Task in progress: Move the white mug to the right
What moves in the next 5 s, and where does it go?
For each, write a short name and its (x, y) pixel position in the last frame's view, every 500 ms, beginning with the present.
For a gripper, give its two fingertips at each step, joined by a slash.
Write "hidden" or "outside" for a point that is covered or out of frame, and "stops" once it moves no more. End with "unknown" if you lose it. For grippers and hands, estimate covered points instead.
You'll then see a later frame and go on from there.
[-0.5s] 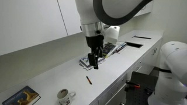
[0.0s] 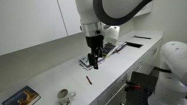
white mug: (65, 98) (65, 98) (65, 98) (65, 98) (65, 98) (65, 96) (66, 93) (69, 88) (72, 82) (74, 80) (75, 80)
gripper: (100, 58)/(96, 68) (89, 67)/(82, 76) (77, 79)/(68, 87) (71, 85)/(63, 94) (68, 89)/(64, 93) (67, 91)/(66, 92) (69, 83)/(68, 84) (74, 76)/(73, 77) (76, 74)/(75, 74) (77, 75)/(77, 75) (78, 73)/(73, 75)

